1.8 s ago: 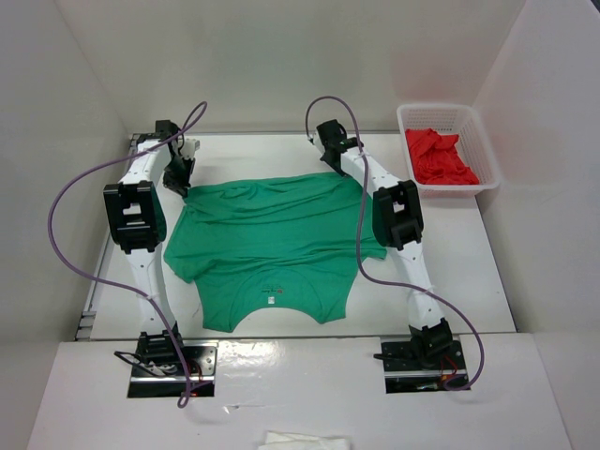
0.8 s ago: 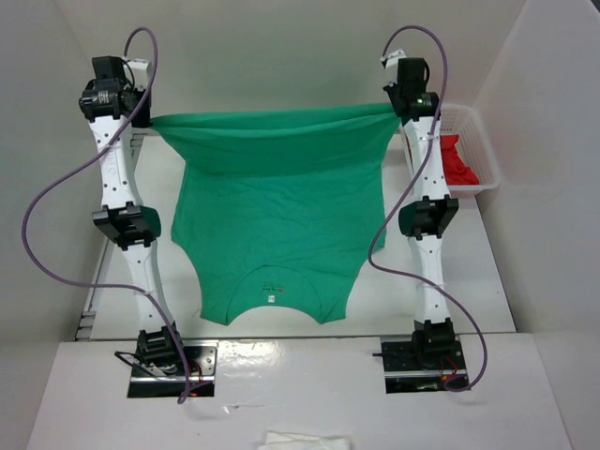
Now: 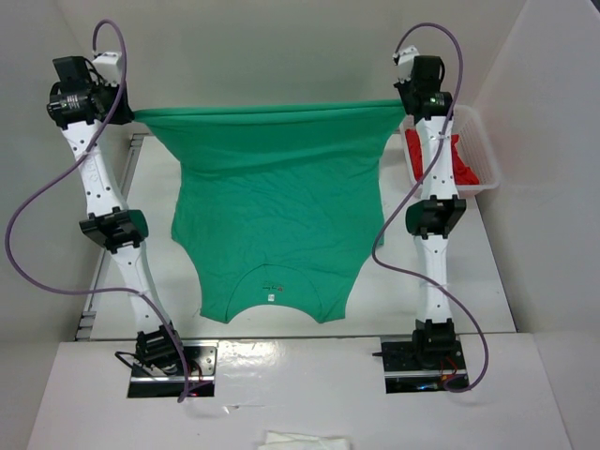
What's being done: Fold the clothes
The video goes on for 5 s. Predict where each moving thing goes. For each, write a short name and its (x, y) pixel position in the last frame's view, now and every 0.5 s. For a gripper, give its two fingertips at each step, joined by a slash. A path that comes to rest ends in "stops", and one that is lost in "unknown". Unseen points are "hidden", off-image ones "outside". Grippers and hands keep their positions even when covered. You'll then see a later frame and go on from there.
green tank top: (275, 202) (278, 189) (275, 195) (274, 210) (275, 206) (275, 185) (272, 185) (272, 187) (278, 191) stops
robot's left gripper: (132, 116)/(132, 116) (130, 102)/(130, 102) (111, 107)/(111, 107) (120, 132)/(120, 132) (114, 124)/(114, 124) (104, 98)/(104, 98) (107, 98)/(107, 98) (116, 97)/(116, 97) (160, 109)/(160, 109) (148, 105)/(148, 105) (141, 100)/(141, 100)
robot's right gripper: (415, 102)/(415, 102) (426, 82)/(426, 82) (423, 92)/(423, 92) (414, 120)/(414, 120) (418, 131)/(418, 131) (432, 71)/(432, 71) (420, 79)/(420, 79) (415, 80)/(415, 80) (411, 88)/(411, 88) stops

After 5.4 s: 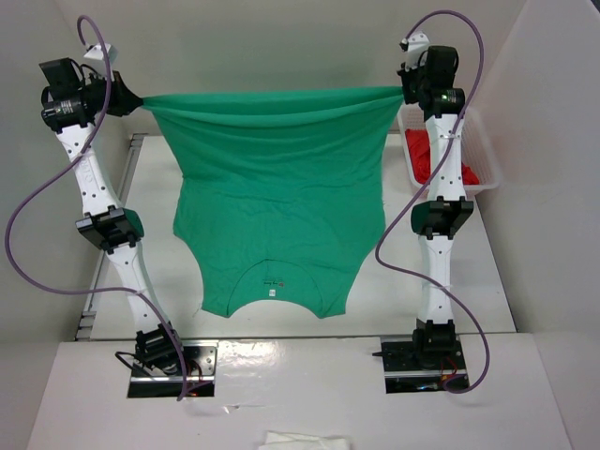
green tank top: (277, 192) (277, 206) (277, 213) (277, 224) (278, 239) (278, 242) (280, 244) (280, 249) (279, 254) (278, 257) (278, 260)
robot's left gripper: (142, 101)/(142, 101) (146, 114)/(146, 114) (142, 118)/(142, 118) (141, 134)/(141, 134) (149, 189)/(149, 189) (137, 223)/(137, 223) (132, 243)/(132, 243) (132, 261)/(132, 261) (128, 273)/(128, 273) (111, 276)/(124, 292) (95, 262)/(115, 289)
robot's right gripper: (405, 88)/(405, 88) (398, 110)/(398, 110) (405, 107)/(405, 107) (402, 135)/(402, 135) (399, 177)/(399, 177) (420, 209)/(420, 209) (431, 225)/(431, 225) (428, 260)/(428, 260) (420, 268)/(420, 268) (410, 283)/(414, 264) (407, 276)/(411, 253)

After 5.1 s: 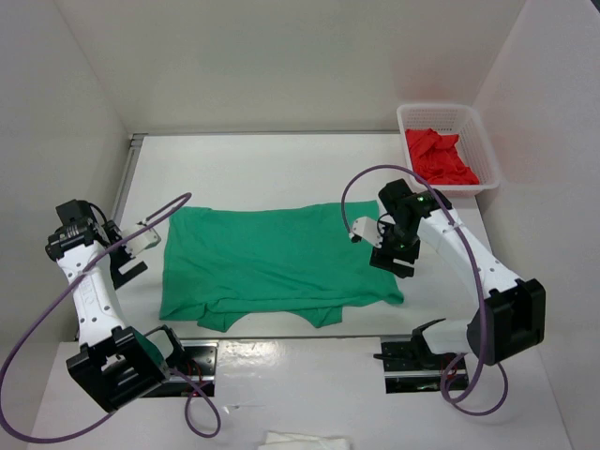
robot's left gripper: (94, 259)/(115, 286) (102, 246)/(125, 271) (144, 225)/(167, 236) (159, 217)/(179, 223) (163, 208)/(181, 212) (171, 210)/(179, 213) (176, 217)/(179, 218) (178, 219)/(178, 219) (178, 219)/(178, 219) (178, 220)/(178, 220) (176, 216)/(176, 216)
robot's right gripper: (401, 277)/(405, 253) (383, 278)/(389, 252) (355, 234)/(369, 216) (361, 216)/(376, 202) (366, 215)/(380, 202) (368, 216)/(382, 204) (368, 215)/(383, 204) (365, 214)/(379, 204) (365, 209)/(378, 201) (368, 208)/(368, 207) (369, 204)/(369, 204)

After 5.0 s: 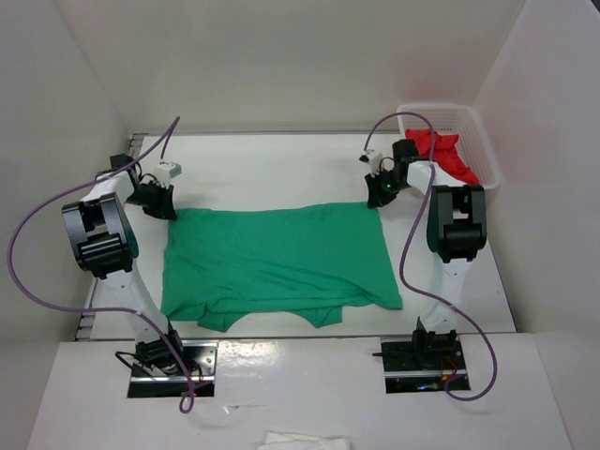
green tank top: (277, 261) (273, 205) (275, 200) (276, 225) (273, 228) (272, 230) (272, 233) (274, 241) (276, 246) (277, 252) (277, 258)
robot's left gripper: (176, 217)/(176, 217) (144, 155)/(144, 155) (121, 155)/(121, 155) (106, 185)/(106, 185) (105, 201)/(105, 201) (112, 205)/(112, 205) (103, 204)/(103, 204) (107, 207)/(107, 207) (133, 218)/(133, 218) (113, 190)/(113, 190) (94, 207)/(94, 207)
robot's right gripper: (369, 206)/(369, 206) (393, 141)/(393, 141) (424, 139)/(424, 139) (443, 160)/(443, 160) (447, 178)/(447, 178) (444, 181)/(444, 181) (451, 180)/(451, 180) (454, 179)/(454, 179) (421, 193)/(421, 193) (427, 164)/(427, 164) (453, 174)/(453, 174)

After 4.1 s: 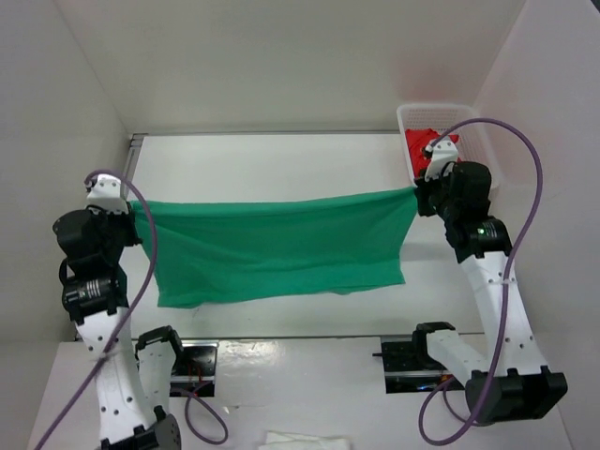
green tank top: (277, 247) (277, 253) (277, 259) (277, 261) (277, 256) (279, 239) (281, 224) (282, 224) (283, 233) (282, 239) (281, 245)
robot's left gripper: (132, 212)/(132, 212) (106, 189)/(106, 189) (95, 211)/(95, 211) (135, 208)/(135, 208) (158, 222)/(158, 222) (160, 189)/(160, 189) (174, 180)/(174, 180) (173, 176)/(173, 176) (167, 197)/(167, 197) (153, 210)/(153, 210) (153, 239)/(153, 239)
robot's right gripper: (418, 190)/(418, 190) (434, 162)/(434, 162) (453, 176)/(453, 176) (418, 187)/(418, 187) (394, 203)/(394, 203) (388, 176)/(388, 176) (386, 166)/(386, 166) (386, 171)/(386, 171) (394, 182)/(394, 182) (402, 190)/(402, 190) (405, 214)/(405, 214)

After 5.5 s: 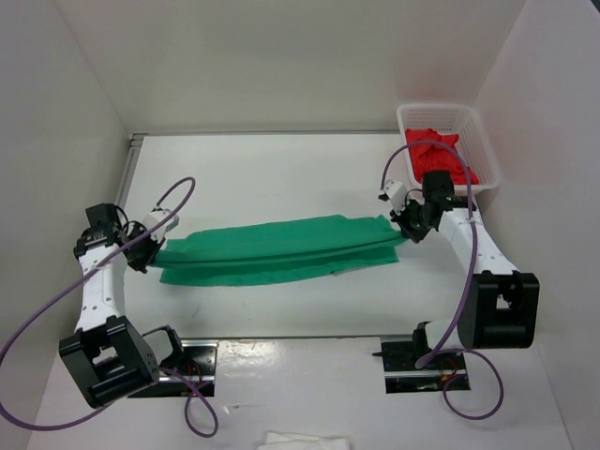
green tank top: (280, 251) (276, 254) (272, 257) (270, 259) (270, 259) (270, 259) (270, 259) (269, 254) (271, 242) (274, 233) (274, 233)
robot's left gripper: (153, 259)/(153, 259) (147, 273)/(147, 273) (137, 278)/(140, 281) (143, 244)/(152, 250) (173, 251)/(179, 256) (185, 251)/(189, 255) (180, 251)/(185, 256) (187, 261)/(192, 265) (190, 242)/(194, 245) (180, 221)/(198, 231) (154, 240)/(175, 244)
robot's right gripper: (405, 235)/(405, 235) (407, 250)/(411, 244) (405, 257)/(417, 238) (373, 243)/(386, 224) (345, 255)/(356, 235) (336, 259)/(348, 239) (339, 255)/(352, 233) (333, 259)/(346, 238) (337, 238)/(352, 220) (340, 227)/(355, 208) (352, 227)/(370, 206)

